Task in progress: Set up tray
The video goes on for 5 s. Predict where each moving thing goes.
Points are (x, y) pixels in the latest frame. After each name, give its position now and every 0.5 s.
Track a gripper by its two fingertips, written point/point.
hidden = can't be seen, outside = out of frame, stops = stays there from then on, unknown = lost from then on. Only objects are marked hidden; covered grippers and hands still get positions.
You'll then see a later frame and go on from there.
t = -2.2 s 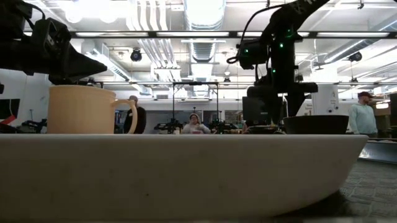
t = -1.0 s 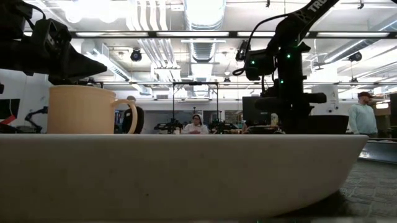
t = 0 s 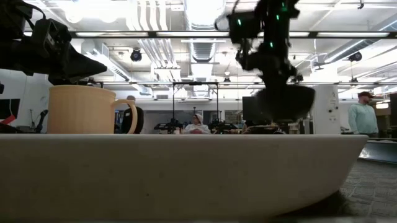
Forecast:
black bowl: (286, 103) (262, 67) (239, 36) (200, 23) (167, 22) (165, 36) (164, 51) (167, 67) (162, 80) (152, 89) (154, 91)
robot's right gripper: (272, 104)/(272, 104) (249, 56)/(249, 56) (251, 19)/(251, 19) (211, 12)/(211, 12) (193, 1)/(193, 1) (210, 32)/(210, 32) (209, 66)/(209, 66) (224, 94)/(224, 94) (218, 92)/(217, 92) (213, 60)/(188, 69) outside

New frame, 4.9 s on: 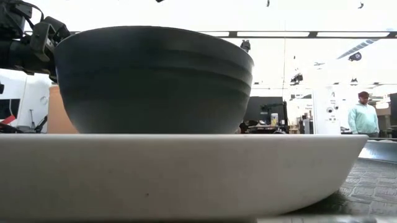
robot's right gripper: outside outside/(207, 6) (282, 51)/(281, 56) (335, 110)/(327, 108) (352, 135)/(340, 132) (355, 156)/(341, 148) (353, 155)/(341, 149) (349, 153)/(348, 153) (341, 137)/(341, 137) (312, 95)/(312, 95) (327, 73)/(327, 73)

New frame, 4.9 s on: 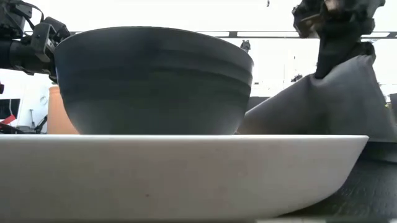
black bowl: (154, 91) (154, 91) (154, 91) (154, 91) (152, 91) (149, 91) (149, 91) (149, 91) (149, 91) (116, 85) (71, 62)
white plate: (164, 176) (164, 176) (164, 176) (164, 176) (160, 176) (156, 176) (156, 176) (156, 176) (156, 176) (135, 176) (124, 175)
gray cloth napkin: (328, 110) (342, 126) (356, 141) (371, 156) (369, 158) stops
robot's right gripper: (320, 80)/(320, 80) (355, 60)/(355, 60) (378, 111)/(378, 111) outside (358, 130)/(359, 131) (327, 105)/(357, 121) (314, 100)/(343, 113) (308, 122)/(335, 133) (305, 140)/(325, 150) (303, 138)/(304, 138) (287, 133)/(287, 133)

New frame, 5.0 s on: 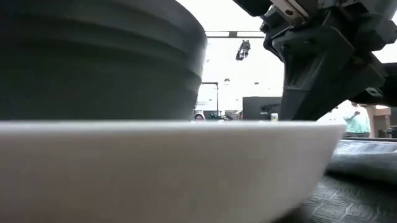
black bowl: (71, 62) (90, 76) stops
white plate: (124, 175) (146, 187) stops
gray cloth napkin: (367, 160) (367, 160) (367, 160) (367, 160) (367, 160) (367, 162) (363, 165) (357, 167) stops
robot's right gripper: (287, 133)/(287, 133) (291, 109)/(312, 121) (369, 84)/(391, 95) outside outside outside outside outside outside (349, 24)/(338, 41) outside

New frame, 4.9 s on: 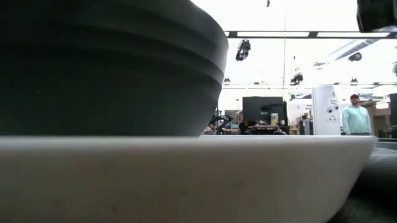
spoon with teal handle: hidden hidden hidden hidden hidden hidden hidden (384, 99) (362, 110) (340, 121) (337, 134)
robot's right gripper: outside outside outside outside outside outside outside outside (335, 89)/(343, 92) (336, 128)/(345, 131) (324, 140)/(332, 142)

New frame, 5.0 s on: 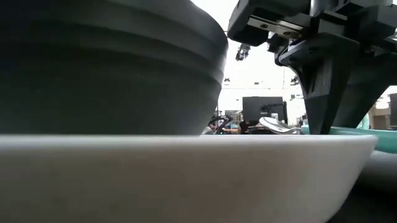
spoon with teal handle: (337, 134) (340, 135) (342, 152) stops
robot's right gripper: (324, 140)/(332, 142) (326, 141)/(340, 144) (317, 102)/(347, 108) (384, 49)/outside outside outside outside outside outside outside outside

